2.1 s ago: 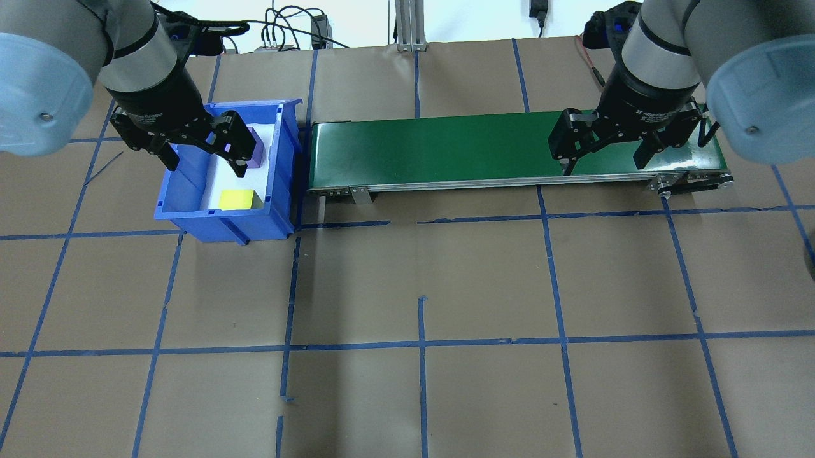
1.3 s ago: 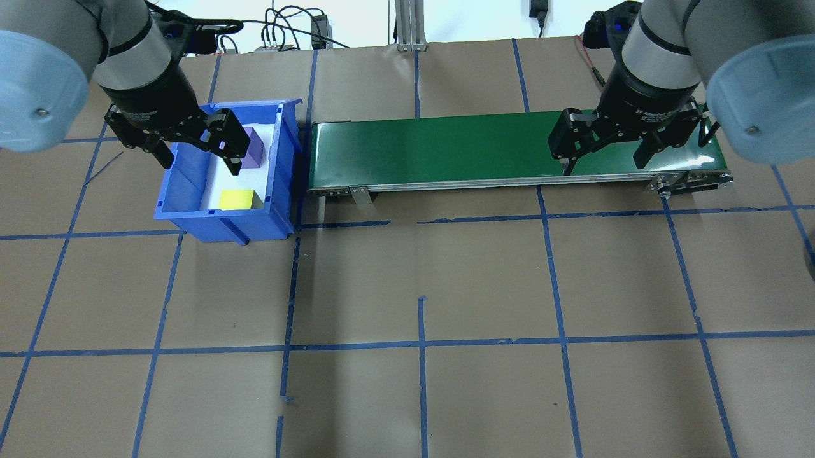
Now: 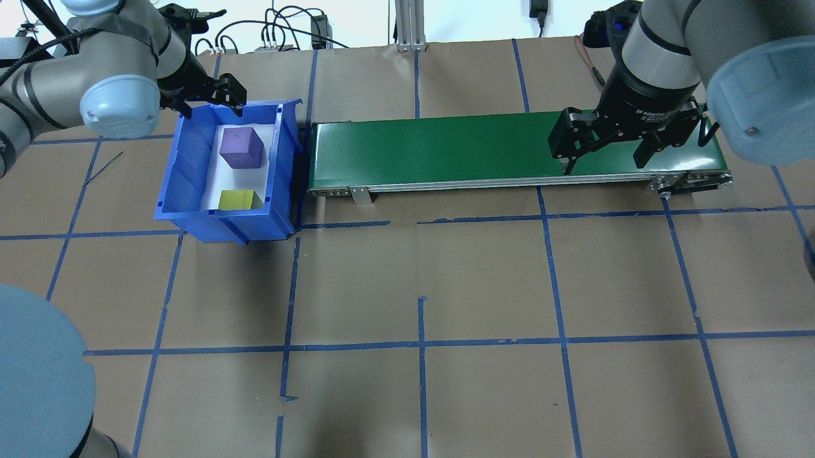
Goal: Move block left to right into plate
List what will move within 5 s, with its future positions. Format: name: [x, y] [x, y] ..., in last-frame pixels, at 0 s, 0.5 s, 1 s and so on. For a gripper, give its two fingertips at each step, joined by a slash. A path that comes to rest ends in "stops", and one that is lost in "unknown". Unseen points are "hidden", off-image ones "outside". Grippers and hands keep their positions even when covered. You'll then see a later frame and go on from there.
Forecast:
purple block: [242, 148] [242, 148] [242, 148] [242, 148] [242, 148] [234, 119] [232, 77] [290, 95] [333, 130] [350, 143] [363, 142]
robot's left gripper: [191, 112]/[238, 111] [208, 120]/[251, 119] [216, 125]/[258, 122] [224, 139]/[261, 137] [240, 151]/[255, 151] [221, 117]/[238, 116] [229, 74]/[249, 74] [289, 99]/[308, 96] [310, 132]/[354, 124] [307, 128]/[353, 121] [248, 89]/[299, 83]

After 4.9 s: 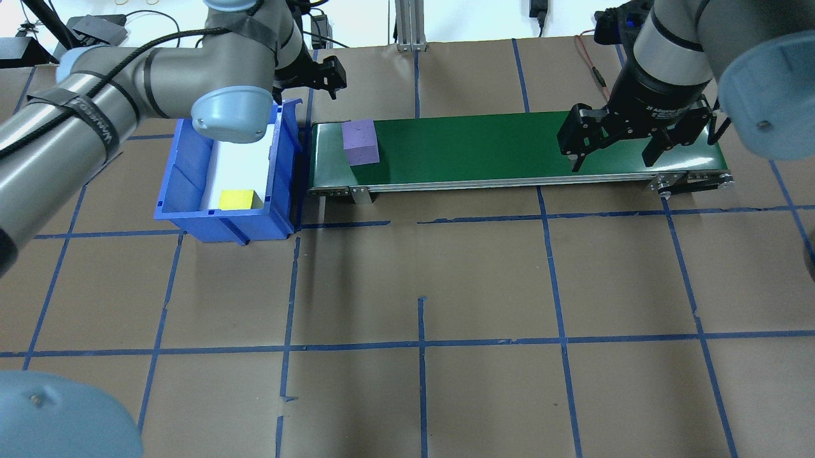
purple block: [360, 142] [371, 141] [394, 140] [404, 140] [427, 139] [444, 137] [463, 137] [481, 136] [497, 136] [515, 135] [533, 134]
robot's left gripper: [273, 95]/[323, 90] [179, 97]/[232, 95] [176, 142]/[224, 141] [203, 169]/[247, 166] [214, 176]/[253, 173] [217, 184]/[256, 180] [221, 197]/[259, 194] stops
robot's right gripper: [575, 165]/[643, 161] [586, 158]/[655, 155] [616, 137]/[683, 137] [655, 112]/[716, 113] [639, 105]/[691, 106] [619, 103]/[661, 110] [623, 117]/[662, 126] [625, 114]/[665, 123] [624, 117]/[664, 126] [623, 118]/[663, 127] [623, 110]/[663, 120]

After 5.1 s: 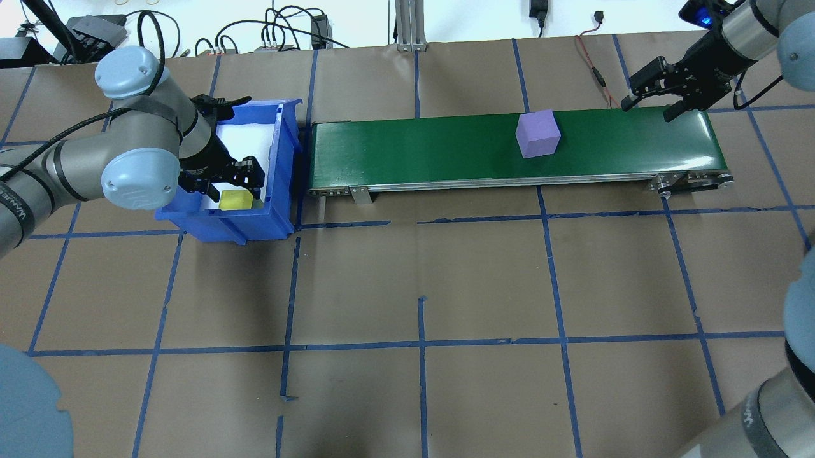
purple block: [537, 134] [545, 134] [573, 132] [590, 131] [607, 131] [625, 131] [638, 130] [645, 131] [656, 128] [672, 123] hidden
yellow block: [239, 205] [239, 205] [239, 205] [239, 205] [236, 196] [213, 153] [217, 107] [262, 91] [317, 111] [332, 120] [344, 129]
robot's left gripper: [218, 197]/[256, 194] [220, 199]/[257, 196] [221, 202]/[259, 199] [229, 207]/[256, 205] [231, 202]/[252, 200] [206, 154]/[229, 152] [176, 86]/[203, 84] [257, 83]/[282, 81] [311, 108]/[334, 106] [314, 113]/[342, 110] [307, 119]/[353, 114]
robot's right gripper: [623, 107]/[663, 117] [612, 91]/[648, 104] [611, 93]/[647, 106] [614, 100]/[651, 111] [615, 111]/[653, 120] [616, 120]/[654, 126] [622, 128]/[662, 133] [625, 133]/[652, 137] [638, 137]/[646, 137] [695, 129]/[704, 128] [810, 164]/outside

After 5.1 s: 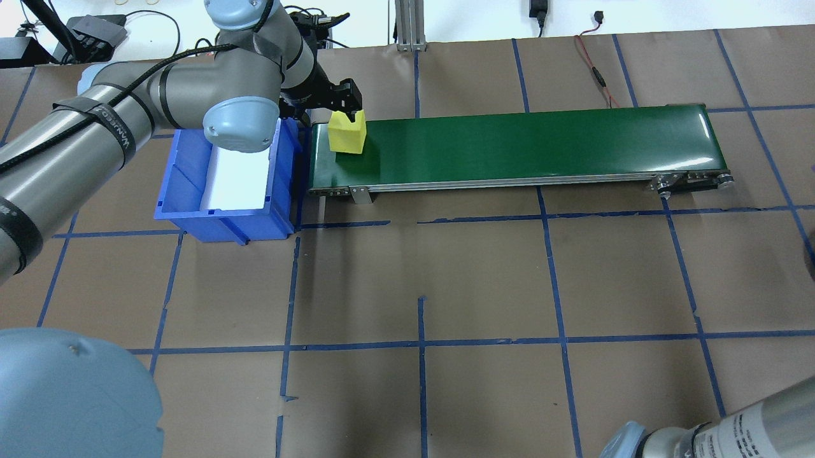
yellow block: [348, 131] [366, 134] [382, 134] [399, 132] [416, 132] [434, 131] [451, 130] [470, 129] [487, 129] [501, 128] [514, 127]
robot's left gripper: [307, 120]/[353, 115] [283, 98]/[336, 91] [238, 99]/[300, 91] [202, 127]/[270, 119] [190, 139]/[260, 132] [194, 145]/[263, 137] [197, 145]/[266, 137] [199, 144]/[268, 136] [202, 145]/[271, 137] [204, 148]/[272, 140] [211, 150]/[279, 141]
robot's right gripper: outside outside outside outside [744, 142]/[795, 142] [650, 105]/[692, 110] [630, 86]/[668, 89] [625, 94]/[663, 100] [624, 95]/[662, 104] stops

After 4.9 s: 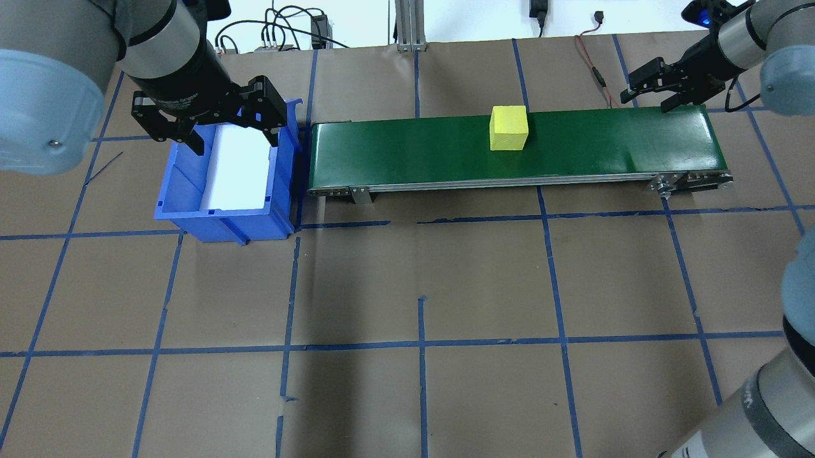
yellow block: [508, 127] [531, 127] [552, 126] [569, 126] [589, 124] [607, 123] [623, 123] [639, 122] [657, 122] [760, 143] hidden
robot's right gripper: [622, 100]/[659, 109] [621, 102]/[659, 112] [622, 102]/[659, 111] [620, 103]/[658, 113] [620, 102]/[657, 112] [619, 103]/[656, 113] [620, 100]/[657, 113] [624, 110]/[657, 121] [653, 124]/[672, 126] [731, 140]/[754, 138] outside

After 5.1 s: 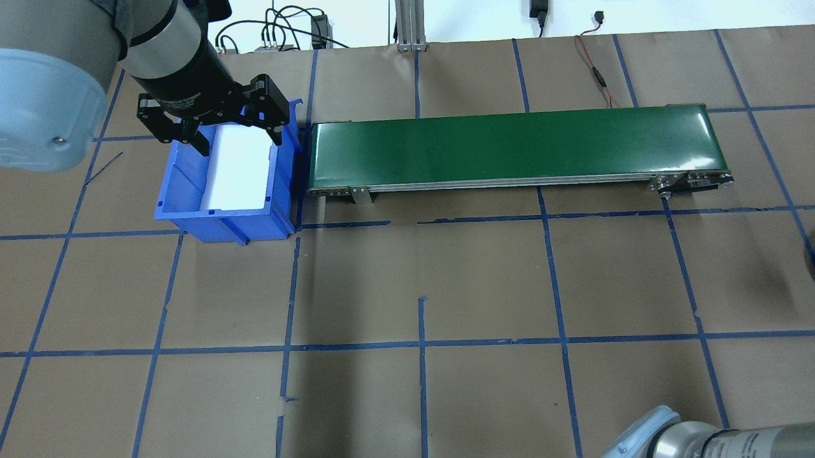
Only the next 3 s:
robot's right gripper: outside outside outside outside outside [707, 114]/[791, 110] [607, 123]/[681, 120]

